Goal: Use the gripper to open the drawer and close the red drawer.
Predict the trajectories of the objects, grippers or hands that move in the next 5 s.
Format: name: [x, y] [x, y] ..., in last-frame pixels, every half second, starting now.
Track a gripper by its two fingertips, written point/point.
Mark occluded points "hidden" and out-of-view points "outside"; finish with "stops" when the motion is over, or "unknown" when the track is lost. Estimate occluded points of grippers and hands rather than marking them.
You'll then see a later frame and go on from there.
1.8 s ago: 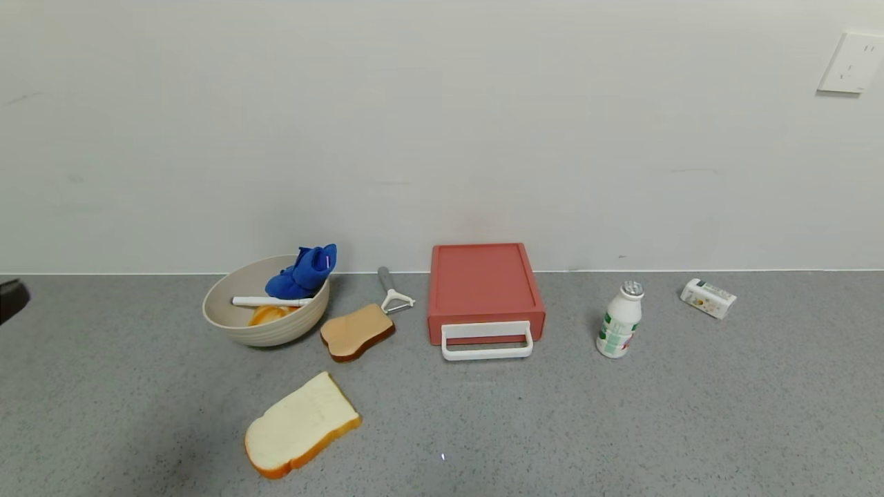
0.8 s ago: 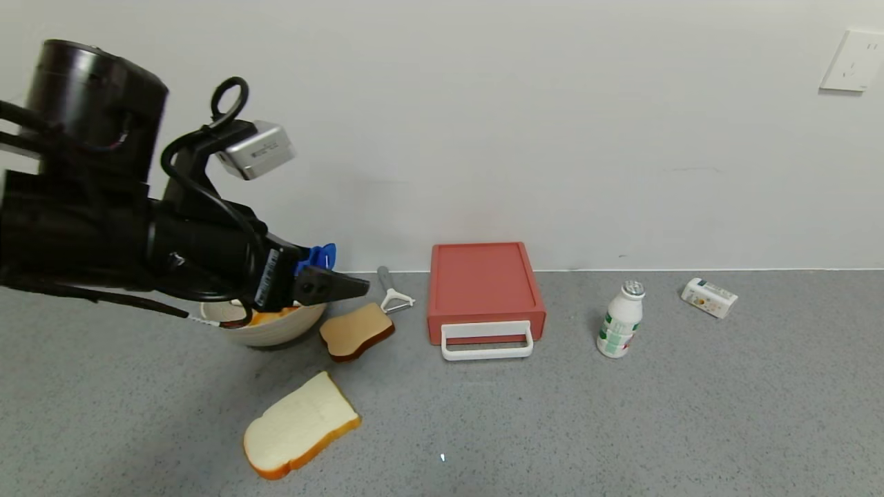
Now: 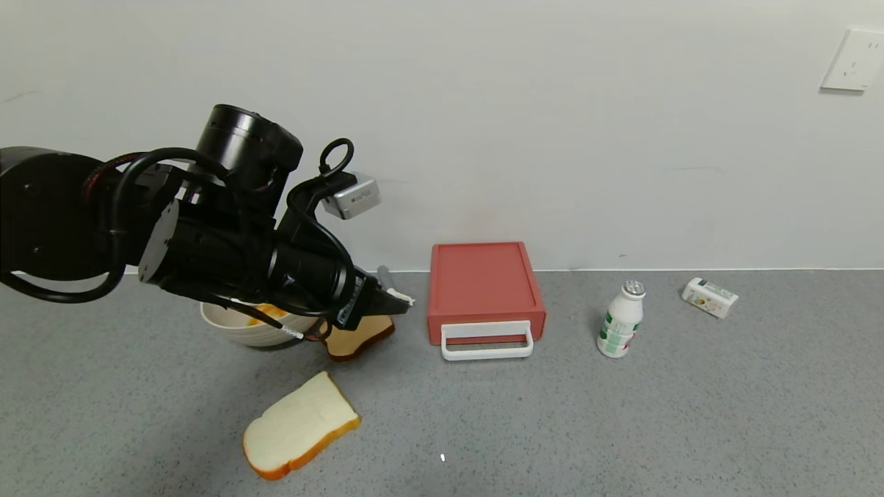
red drawer with white handle: [485, 302] [485, 302] [485, 302] [485, 302] [485, 302] [485, 302] [485, 302] [485, 302] [486, 313] [487, 328] [488, 343]
robot's left gripper: [382, 296]/[407, 311] [416, 289]/[419, 290] [471, 294]/[474, 294] [498, 316]/[501, 317] [504, 328]/[507, 328] [506, 334]/[509, 334] [505, 337]/[508, 337] [502, 349]/[505, 349] [501, 367]/[505, 367] [503, 390]/[506, 390] [509, 407]/[512, 406]

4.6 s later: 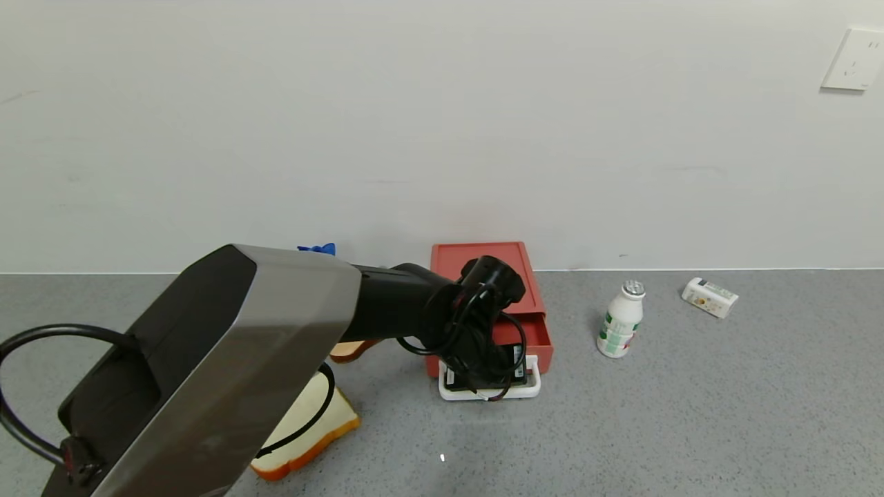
red drawer with white handle: [488, 331] [489, 345] [490, 359] [490, 366] [491, 370] [491, 376] [492, 382] stops
robot's left gripper: [503, 393]/[506, 393] [510, 411]/[513, 410] [509, 429]/[512, 429] [508, 441]/[512, 441] [507, 456]/[511, 457] [507, 465]/[511, 465] [509, 444]/[513, 444] [478, 354]/[482, 355] [409, 295]/[412, 296] [367, 284]/[370, 286] [361, 288]/[364, 290]

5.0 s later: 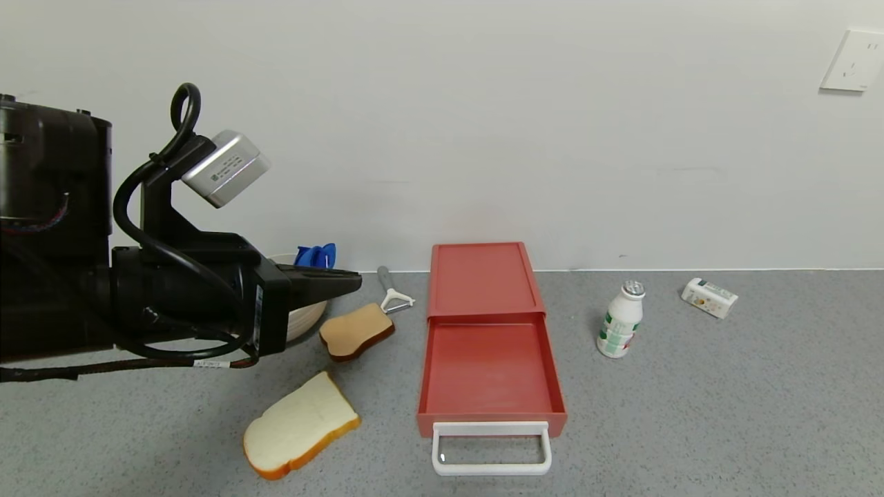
red drawer with white handle: [492, 384] [492, 384] [492, 384] [492, 384] [492, 384] [492, 384] [492, 384] [492, 384] [492, 381] [491, 370] [490, 355]
robot's left gripper: [361, 288]/[364, 290] [361, 288]/[364, 290] [409, 356]/[413, 358] [445, 429]/[450, 431] [472, 472]/[477, 474] outside outside outside [471, 487]/[475, 488] [475, 468]/[480, 469] [476, 441]/[480, 442]

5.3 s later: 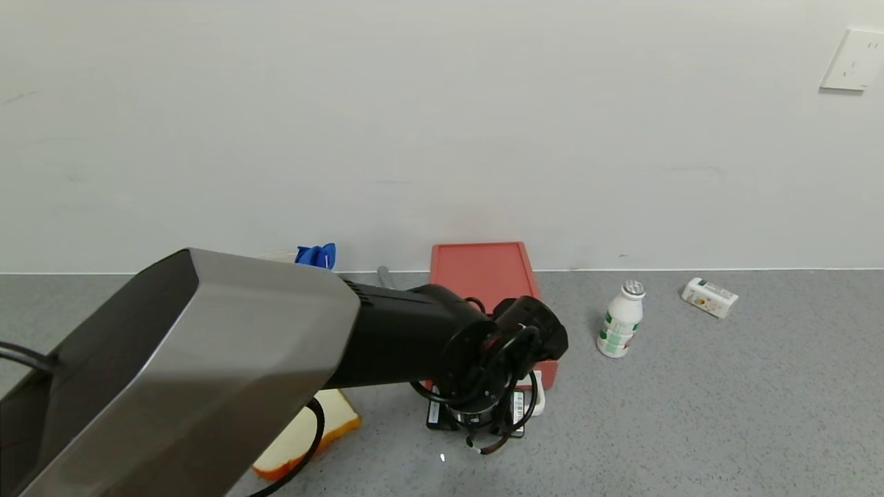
red drawer with white handle: [489, 344] [488, 329] [486, 320] [485, 310] [485, 303] stops
robot's left gripper: [475, 424]/[479, 424] [475, 402]/[478, 402] [475, 390]/[478, 390] [473, 375]/[476, 376] [470, 361]/[473, 361] [470, 356]/[473, 356] [460, 347]/[463, 348] [445, 315]/[449, 316] [399, 300]/[401, 302] [358, 304]/[385, 326] [284, 306]/[330, 339]

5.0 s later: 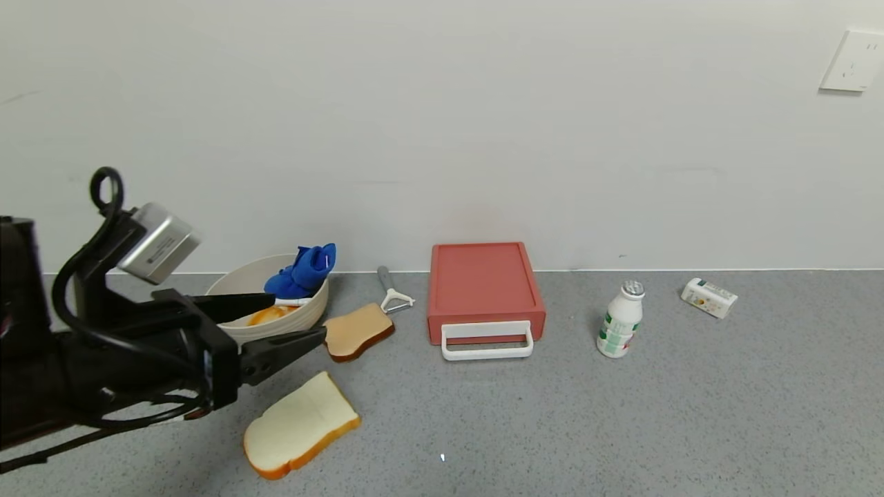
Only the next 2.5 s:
robot's left gripper: [284, 306]/[330, 339] [157, 354]/[225, 397] [29, 396]/[124, 433] outside outside outside

